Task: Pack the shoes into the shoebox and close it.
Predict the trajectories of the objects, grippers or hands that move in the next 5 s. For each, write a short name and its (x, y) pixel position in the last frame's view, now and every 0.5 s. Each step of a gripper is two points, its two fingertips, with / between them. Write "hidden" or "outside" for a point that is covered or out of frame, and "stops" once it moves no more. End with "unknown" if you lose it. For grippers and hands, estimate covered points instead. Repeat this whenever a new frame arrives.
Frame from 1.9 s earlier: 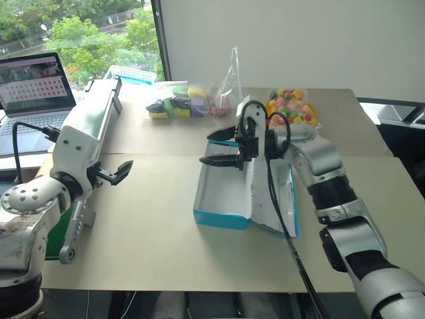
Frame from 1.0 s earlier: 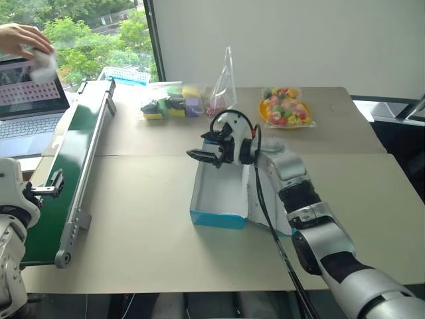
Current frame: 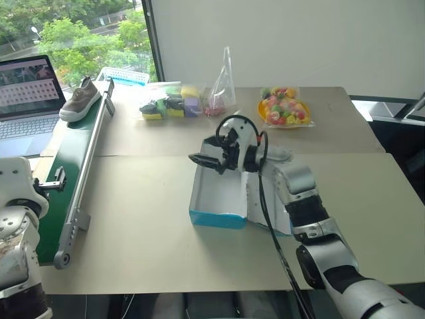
grey sneaker with white sole: (80, 102) (72, 122) (64, 145) (57, 166) (112, 139) (167, 112) (209, 111) (230, 111) (226, 118) (229, 124) (242, 170)
blue shoebox with hinged lid: (238, 186) (238, 186) (238, 186) (238, 186) (239, 186) (240, 185) (240, 185) (240, 185) (240, 185) (240, 185) (248, 185)
left gripper: (64, 171)/(62, 166) (63, 161)/(58, 157) (65, 163)/(56, 158) (67, 166)/(56, 160) (122, 139)/(112, 134) (177, 111)/(168, 108) (218, 115)/(209, 112) (239, 117)/(229, 115) (238, 126)/(226, 120) (200, 135)/(186, 125) (197, 139)/(183, 128)
right gripper: (189, 156)/(203, 140) (186, 162)/(201, 144) (189, 167)/(202, 147) (193, 171)/(205, 149) (198, 153)/(213, 138) (203, 135)/(220, 128) (219, 105)/(230, 103) (227, 97)/(238, 97) (224, 103)/(233, 102) (230, 110)/(236, 107) (235, 155)/(240, 151)

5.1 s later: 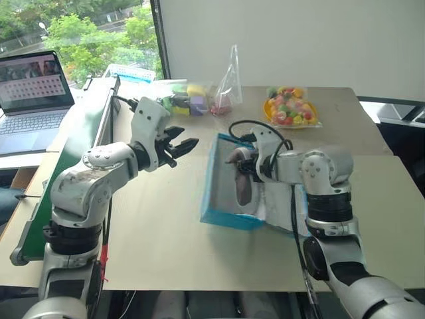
grey sneaker with white sole: (244, 181) (251, 187) (251, 174) (248, 171) (237, 173) (225, 175) (222, 175) (222, 175) (222, 175) (222, 175) (226, 176)
grey sneaker with white sole: hidden hidden hidden hidden hidden (62, 63) (79, 78) (80, 98) (81, 118) (75, 141) (85, 124)
blue shoebox with hinged lid: (250, 185) (256, 185) (255, 179) (252, 178) (243, 178) (234, 179) (232, 179) (232, 179) (232, 179) (232, 179) (236, 181)
left gripper: (199, 140)/(185, 129) (201, 142)/(185, 132) (201, 142)/(186, 132) (199, 141)/(184, 131) (167, 142)/(148, 133) (117, 144)/(92, 137) (96, 147)/(69, 141) (90, 151)/(62, 147) (84, 155)/(55, 152) (88, 157)/(57, 153) (97, 137)/(76, 133)
right gripper: (236, 165)/(241, 161) (242, 177)/(246, 173) (247, 147)/(250, 140) (239, 142)/(241, 127) (223, 142)/(228, 123) (207, 139)/(218, 118) (194, 147)/(207, 125) (185, 160)/(198, 137) (176, 172)/(188, 149) (181, 174)/(194, 152) (187, 155)/(204, 140)

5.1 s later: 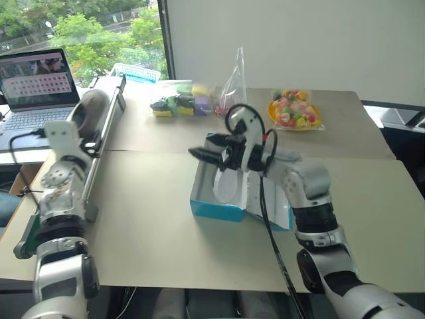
grey sneaker with white sole: (227, 176) (222, 175) (222, 175) (222, 175) (223, 176) (223, 177) (224, 177) (226, 181) (228, 185) stops
grey sneaker with white sole: (88, 118) (216, 107) (226, 109) (227, 112) (218, 137) (213, 156) (207, 174) (208, 180) (211, 187) stops
left gripper: (99, 132)/(81, 128) (214, 126)/(200, 121) (207, 125)/(187, 116) (185, 121)/(160, 108) (170, 118)/(144, 105) (168, 120)/(141, 107) (165, 122)/(138, 109) (167, 123)/(139, 110) (168, 123)/(141, 111) (169, 123)/(142, 111) (179, 138)/(156, 122)
right gripper: (189, 150)/(207, 137) (225, 92)/(234, 106) (234, 95)/(241, 102) (237, 99)/(242, 100) (227, 126)/(232, 122) (220, 145)/(225, 141) (213, 164)/(218, 160) (207, 169)/(213, 163) (202, 173)/(210, 163) (204, 180)/(212, 161) (227, 153)/(247, 144)

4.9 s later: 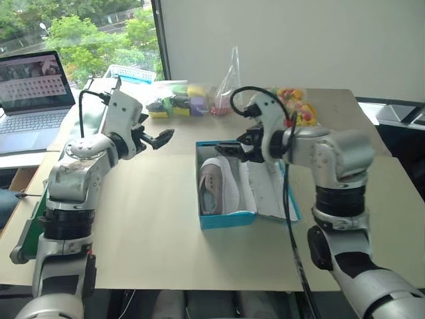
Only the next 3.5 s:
blue shoebox with hinged lid: (241, 183) (241, 183) (241, 183) (243, 181) (247, 173) (233, 174) (223, 180) (221, 180)
left gripper: (174, 130)/(149, 116) (199, 173)/(187, 149) (208, 173)/(203, 146) (201, 174)/(198, 146) (196, 174)/(191, 146) (188, 178)/(182, 151) (179, 180)/(169, 154) (176, 182)/(163, 156)
right gripper: (214, 148)/(236, 138) (279, 173)/(287, 169) (271, 233)/(278, 231) (265, 218)/(271, 215) (295, 189)/(302, 185) (252, 167)/(260, 162) (208, 166)/(215, 162) (198, 180)/(205, 175)

